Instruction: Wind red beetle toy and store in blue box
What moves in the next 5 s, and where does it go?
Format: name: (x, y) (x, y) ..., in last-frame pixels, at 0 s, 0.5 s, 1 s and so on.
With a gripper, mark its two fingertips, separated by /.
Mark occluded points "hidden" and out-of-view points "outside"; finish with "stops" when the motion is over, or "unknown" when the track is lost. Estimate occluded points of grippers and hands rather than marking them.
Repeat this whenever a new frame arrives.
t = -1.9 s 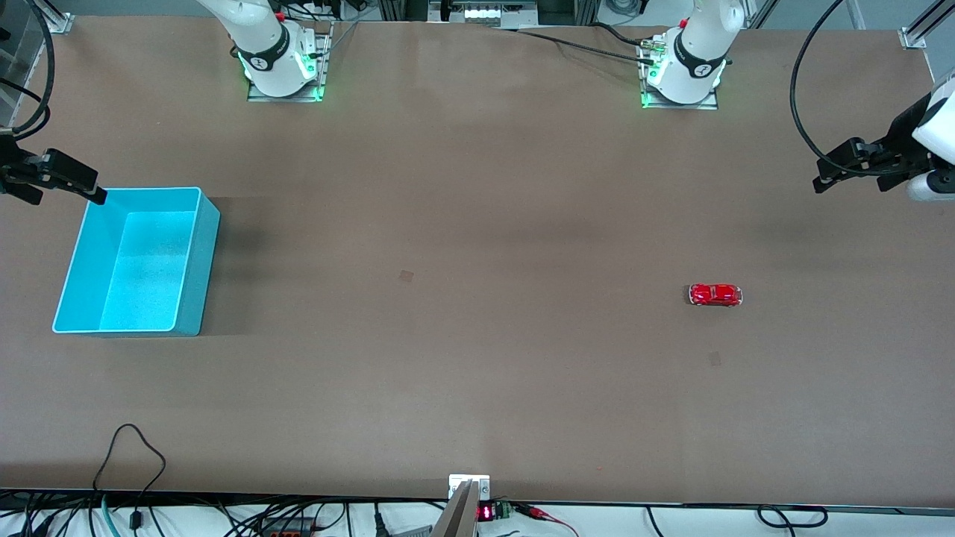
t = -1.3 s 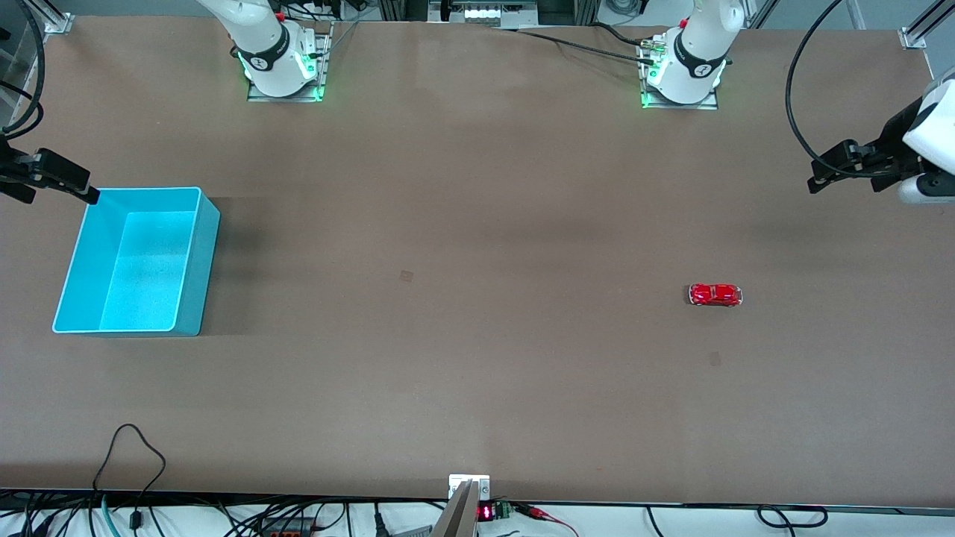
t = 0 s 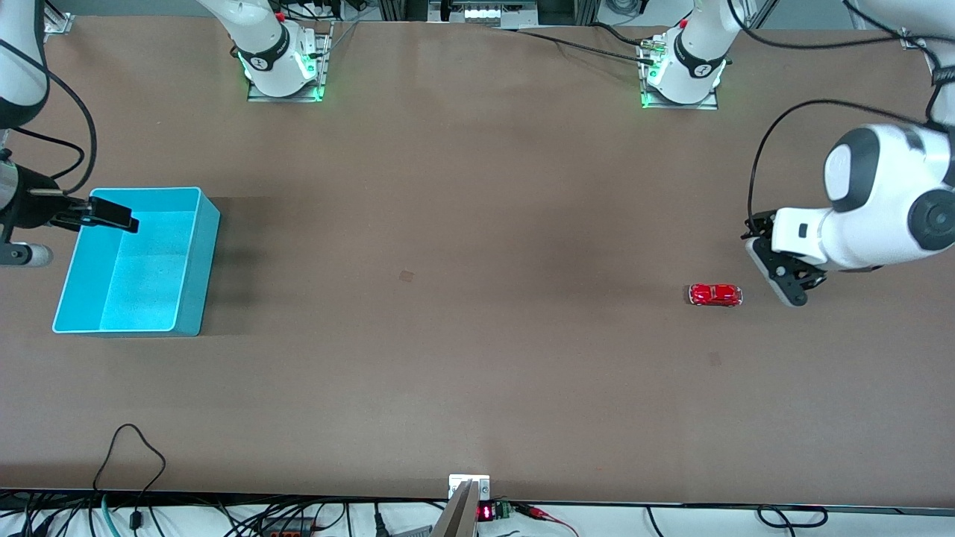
red beetle toy car: (715, 295) (715, 295) (715, 295) (715, 295) (715, 295) (718, 294) (720, 294) (741, 291) (766, 288) (730, 287) (604, 284)
robot's left gripper: (746, 237)/(773, 275) (736, 263)/(748, 304) (722, 271)/(730, 309) (715, 278)/(720, 305) (716, 284)/(719, 301) (720, 284)/(723, 301) (719, 284)/(723, 301) (737, 283)/(740, 300) (770, 278)/(774, 296) (770, 263)/(770, 304) (734, 241)/(733, 286)
robot's right gripper: (83, 226)/(135, 227) (99, 232)/(150, 232) (145, 237)/(196, 232) (167, 237)/(218, 229) stops

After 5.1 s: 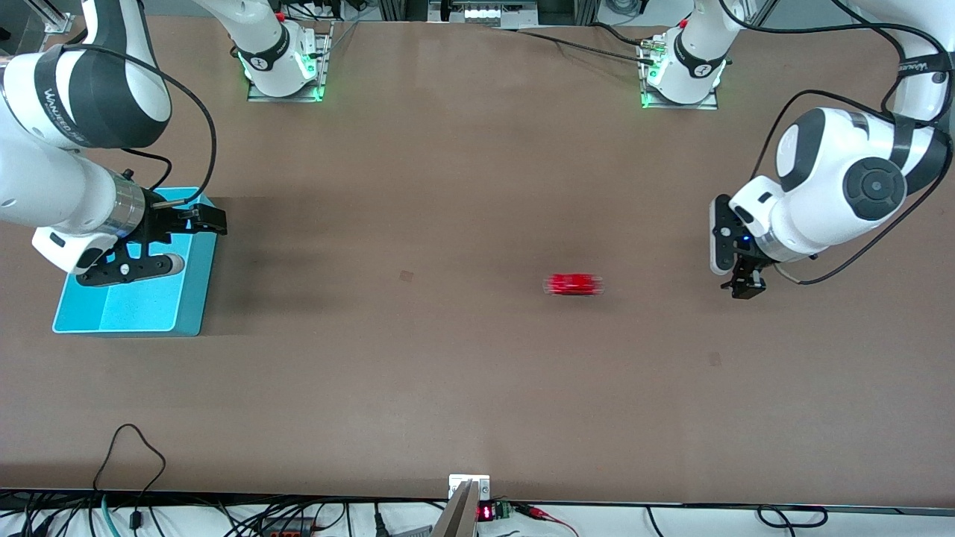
red beetle toy car: (573, 283) (421, 280) (325, 278) (265, 277) (243, 276) stops
robot's left gripper: (726, 240)/(727, 285) (708, 250)/(737, 291) (752, 272)/(805, 287) (823, 248)/(880, 246) (817, 238)/(874, 237) (825, 236)/(883, 233) (818, 210)/(874, 207) (814, 207)/(870, 204) stops
robot's right gripper: (170, 238)/(221, 229) (171, 237)/(222, 229) (171, 237)/(222, 229) (172, 238)/(223, 230) (196, 248)/(244, 240) (223, 257)/(267, 243) (240, 253)/(271, 225) (220, 275)/(238, 239) (224, 287)/(236, 250) (231, 290)/(242, 254) (239, 289)/(247, 260)

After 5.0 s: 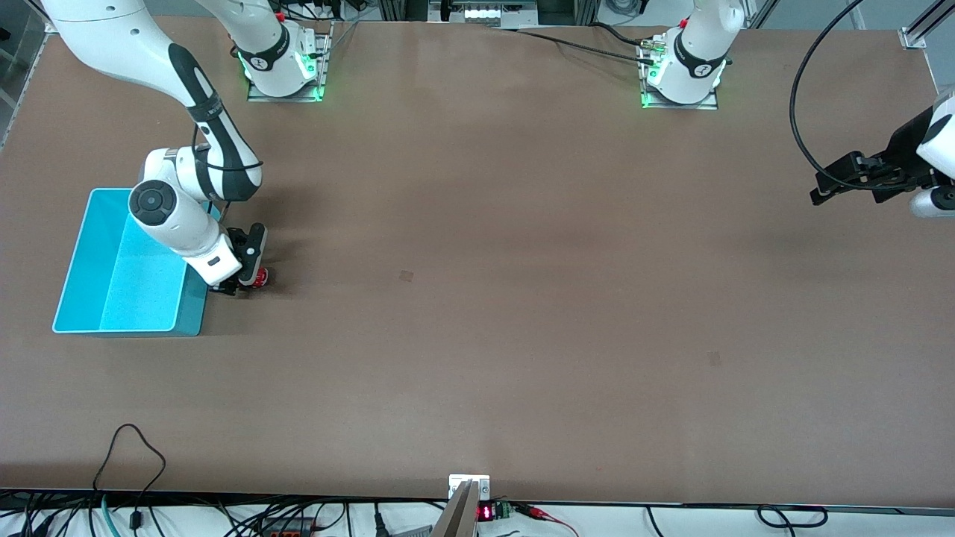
red beetle toy car: (243, 276) (242, 279) (241, 281) (200, 268) (139, 248) (152, 237) (159, 234) stops
robot's right gripper: (239, 289)/(247, 261) (250, 288)/(256, 271) (247, 295)/(262, 280) (160, 268)/(183, 263) (117, 251)/(139, 250) (141, 241)/(161, 240) (144, 238)/(165, 237) (120, 248)/(163, 247) (78, 245)/(129, 240) (70, 229)/(130, 219) (66, 201)/(129, 193)

